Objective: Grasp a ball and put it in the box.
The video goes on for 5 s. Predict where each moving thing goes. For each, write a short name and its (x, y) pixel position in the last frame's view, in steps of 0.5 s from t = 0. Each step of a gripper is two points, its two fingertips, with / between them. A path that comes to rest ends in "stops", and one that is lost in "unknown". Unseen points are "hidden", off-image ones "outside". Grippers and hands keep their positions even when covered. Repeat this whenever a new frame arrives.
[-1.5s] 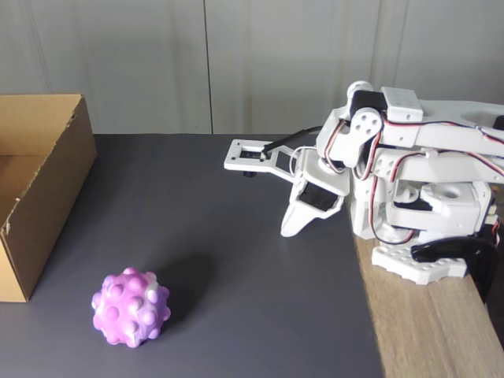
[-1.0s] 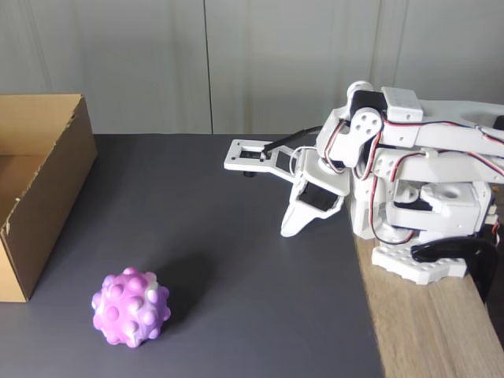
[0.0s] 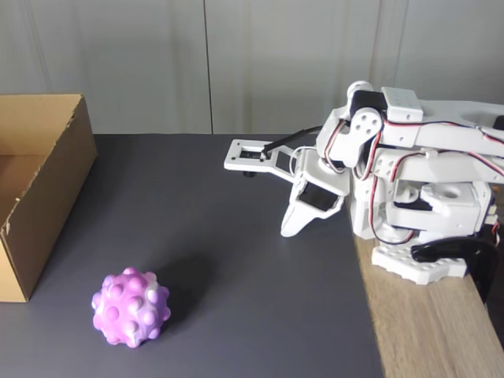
gripper: (193, 124)/(193, 127) (193, 124)/(193, 127) (193, 124)/(193, 127) (193, 124)/(193, 127) (195, 121)/(194, 124) (193, 121)/(191, 129) (185, 74)/(183, 81) outside (57, 9)/(58, 17) (40, 41)/(38, 94) (27, 97)/(33, 168)

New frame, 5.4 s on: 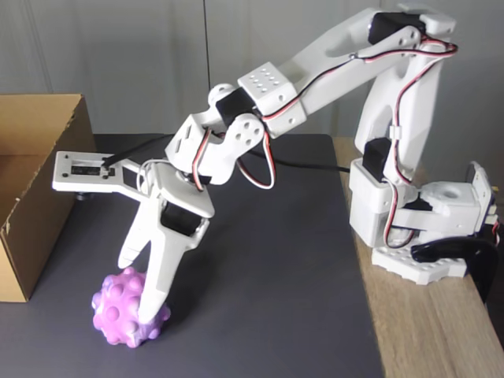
pink and purple bumpy ball: (131, 308) (130, 305) (126, 295) (109, 233) (92, 172) (52, 108) (0, 54) hidden hidden hidden hidden
gripper: (11, 130)/(11, 202) (7, 158)/(3, 228) outside (1, 165)/outside (1, 38)/outside outside outside outside outside outside outside

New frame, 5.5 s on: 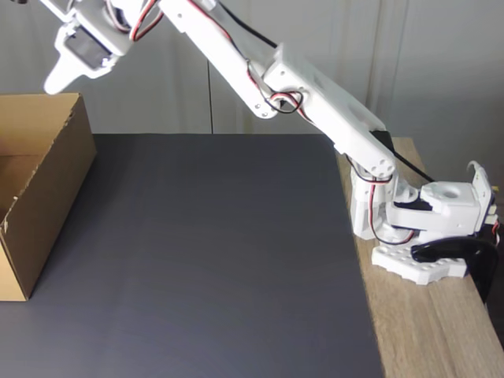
gripper: outside outside outside outside outside outside outside/(112, 2) (192, 0)/(181, 22) (189, 44)/(180, 66) (183, 83)/(183, 84) (184, 128)/(184, 128)

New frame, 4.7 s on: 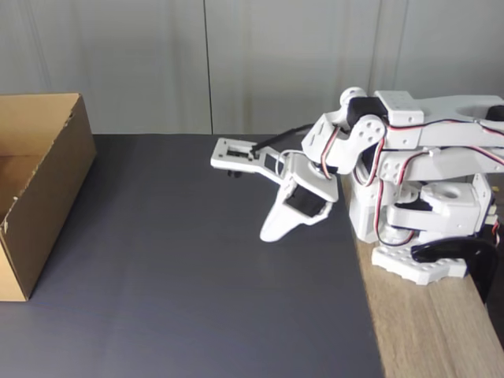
gripper: (182, 108)/(182, 108) (185, 134)/(185, 135) (188, 143)/(188, 144) stops

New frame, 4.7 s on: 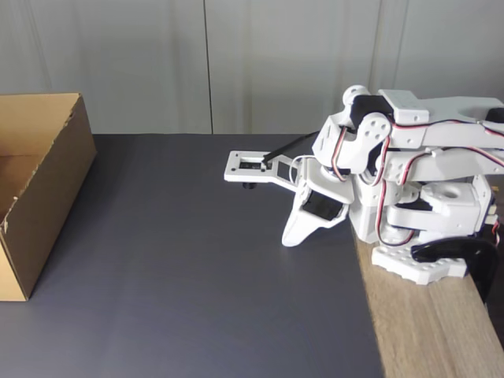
gripper: (188, 143)/(188, 144) (188, 143)/(188, 144) (188, 143)/(188, 144) (188, 143)/(188, 144) (188, 143)/(188, 144) (188, 143)/(188, 144) (188, 143)/(188, 144) (188, 143)/(188, 144) (188, 143)/(188, 144) (193, 125)/(193, 125) (193, 123)/(193, 123)

